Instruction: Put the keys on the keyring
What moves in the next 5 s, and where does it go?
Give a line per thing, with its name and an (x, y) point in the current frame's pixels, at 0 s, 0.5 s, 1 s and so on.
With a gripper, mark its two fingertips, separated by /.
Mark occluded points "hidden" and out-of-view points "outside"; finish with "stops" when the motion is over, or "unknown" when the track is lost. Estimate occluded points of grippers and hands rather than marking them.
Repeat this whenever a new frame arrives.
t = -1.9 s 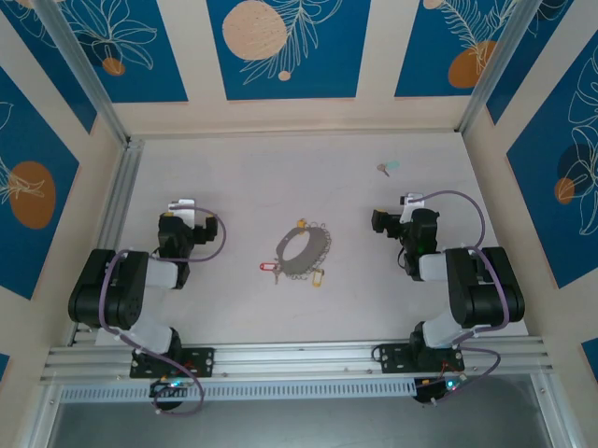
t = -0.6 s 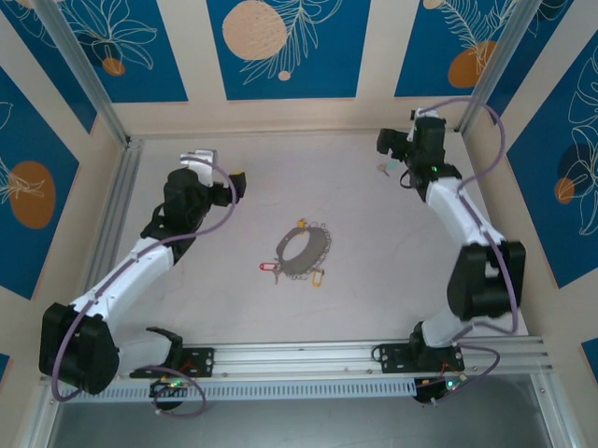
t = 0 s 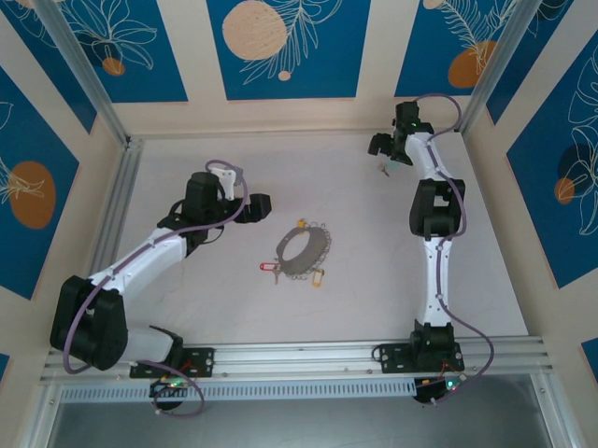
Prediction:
key with light blue tag: (389, 168) (386, 171) (381, 175) (378, 177) (378, 177) (378, 177) (378, 177) (378, 177) (378, 178) hidden (351, 264)
robot's left gripper: (243, 200)/(270, 201) (242, 203)/(267, 204) (238, 201)/(264, 203) (225, 205)/(253, 209) (225, 211)/(253, 215) (222, 210)/(250, 215) (221, 209)/(249, 215) (221, 209)/(249, 215) (220, 209)/(248, 214) (223, 213)/(251, 218) (225, 225)/(253, 228)
robot's right gripper: (374, 151)/(399, 158) (377, 162)/(392, 165) (377, 170)/(385, 171) (375, 184)/(382, 185) (364, 167)/(380, 171) (369, 173)/(381, 176) (372, 174)/(378, 175) (374, 174)/(378, 175) (376, 174)/(376, 174) (358, 210)/(358, 210) (355, 255)/(355, 255)

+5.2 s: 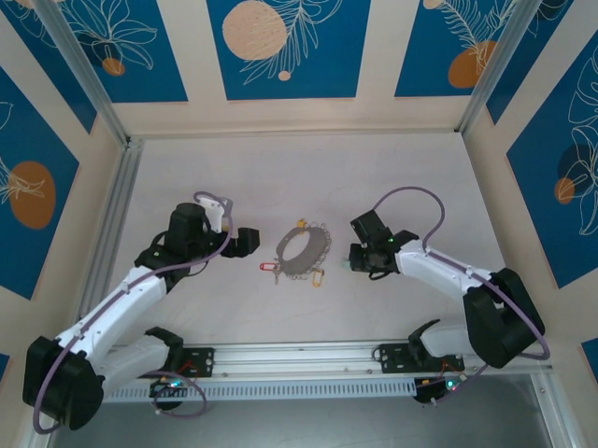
large metal keyring with tagged keys: (301, 252) (301, 252) (301, 252) (301, 252) (301, 251) (300, 250) (299, 250) (298, 250) (297, 251) (292, 255) (278, 269)
robot's left gripper: (231, 230)/(258, 234) (235, 235)/(262, 238) (239, 235)/(264, 238) (240, 233)/(266, 237) (241, 232)/(266, 236) (241, 235)/(266, 238) (241, 235)/(266, 239) (242, 236)/(266, 239) (242, 236)/(266, 239) (250, 234)/(264, 238) (264, 231)/(266, 240)
robot's right gripper: (357, 261)/(362, 262) (322, 271)/(338, 267) (304, 280)/(311, 279) (304, 278)/(311, 277) (305, 274)/(309, 274) (302, 273)/(307, 273) (300, 272)/(304, 272) (298, 270)/(301, 269) (299, 269)/(299, 269) (297, 249)/(297, 249) (289, 253)/(289, 253)

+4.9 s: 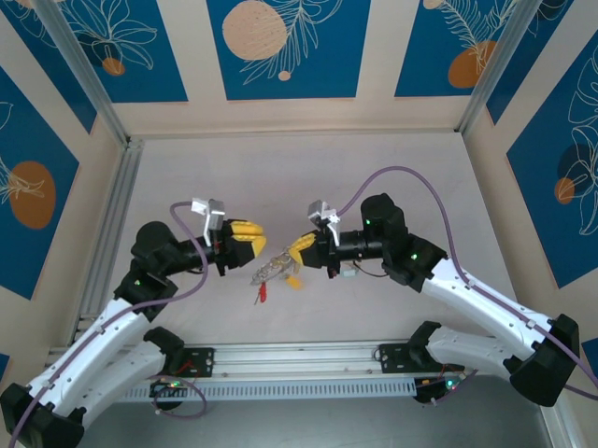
large metal keyring with tagged keys: (279, 268) (273, 276) (278, 283) (281, 289) (288, 290) (291, 288) (287, 288) (288, 289) (291, 285) (291, 285) (291, 290)
robot's left gripper: (263, 230)/(266, 239) (277, 250)/(277, 254) (284, 261)/(284, 263) (287, 269)/(287, 269) (288, 269)/(288, 270) (289, 265)/(289, 265) (289, 264)/(289, 264) (290, 263)/(290, 263) (290, 260)/(290, 261) (283, 254)/(284, 268) (291, 262)/(291, 274)
robot's right gripper: (290, 251)/(290, 251) (285, 252)/(285, 252) (287, 261)/(287, 261) (291, 268)/(291, 268) (292, 266)/(292, 257) (308, 271)/(307, 262) (300, 272)/(298, 264) (295, 270)/(294, 264) (296, 263)/(296, 263) (295, 265)/(295, 265) (298, 273)/(298, 273)

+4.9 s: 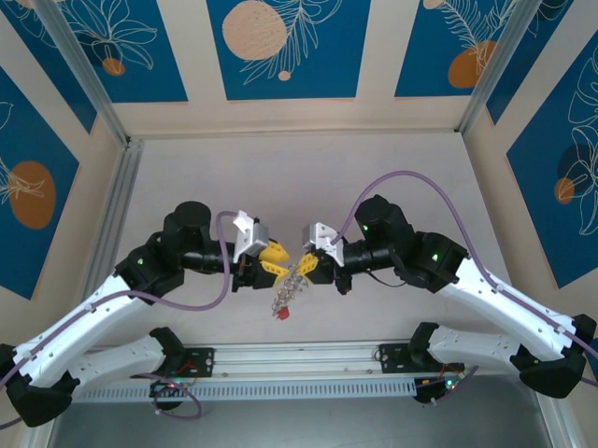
large metal keyring with tagged keys: (291, 289) (292, 293) (293, 296) (301, 297) (300, 293) (296, 299) (297, 303) (293, 310) stops
robot's left gripper: (289, 259)/(289, 273) (293, 269)/(293, 274) (291, 274)/(291, 274) (294, 273)/(294, 273) (296, 272)/(296, 272) (298, 273)/(298, 273) (298, 276)/(298, 276) (297, 283)/(297, 284) stops
robot's right gripper: (298, 271)/(298, 271) (297, 274)/(297, 274) (304, 276)/(305, 265) (311, 275)/(311, 264) (312, 279)/(311, 266) (307, 275)/(306, 268) (303, 278)/(303, 278) (301, 291)/(301, 291) stops

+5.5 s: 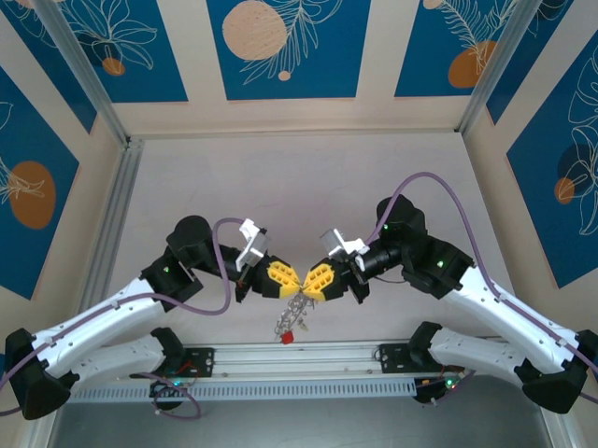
large metal keyring with tagged keys: (295, 313) (292, 304) (304, 296) (306, 268) (311, 256) stops
robot's left gripper: (299, 284)/(299, 285) (299, 283)/(299, 283) (303, 270)/(303, 270) (300, 252)/(300, 252) (304, 258)/(304, 258) (297, 277)/(301, 281) (287, 256)/(293, 260) (282, 236)/(287, 239) (280, 236)/(285, 238) (273, 235)/(279, 237) (272, 235)/(277, 238)
robot's right gripper: (304, 292)/(304, 292) (303, 292)/(302, 288) (311, 281)/(309, 266) (326, 249)/(332, 238) (343, 233)/(352, 229) (343, 232)/(351, 230) (323, 257)/(330, 254) (314, 287)/(321, 283) (307, 285)/(314, 279) stops

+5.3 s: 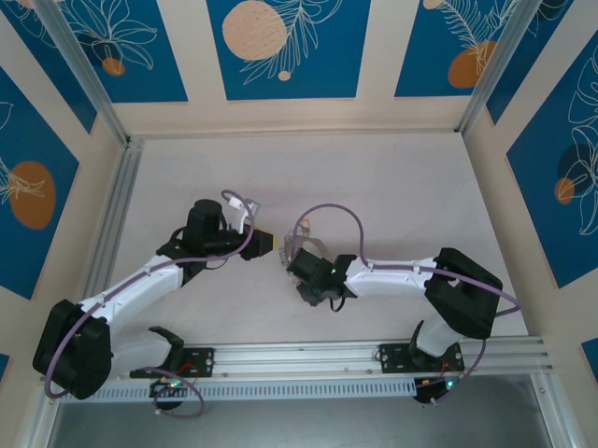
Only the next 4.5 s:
large metal keyring with tagged keys: (309, 259) (309, 259) (309, 259) (306, 258) (281, 259) (262, 264) (263, 260) (268, 254) (297, 285) (287, 291)
robot's left gripper: (272, 235)/(277, 238) (270, 234)/(276, 237) (270, 233)/(275, 236) (267, 232)/(272, 235) (271, 238)/(273, 243) (276, 247)/(275, 253) (281, 259)/(281, 260) (283, 268)/(283, 268) (277, 260)/(277, 260) (282, 262)/(282, 264)
robot's right gripper: (309, 290)/(315, 285) (307, 288)/(312, 285) (309, 288)/(312, 285) (305, 274)/(305, 274) (296, 255)/(296, 255) (285, 255)/(285, 255) (283, 246)/(283, 246) (288, 240)/(288, 240) (289, 260)/(289, 260) (287, 259)/(287, 259)

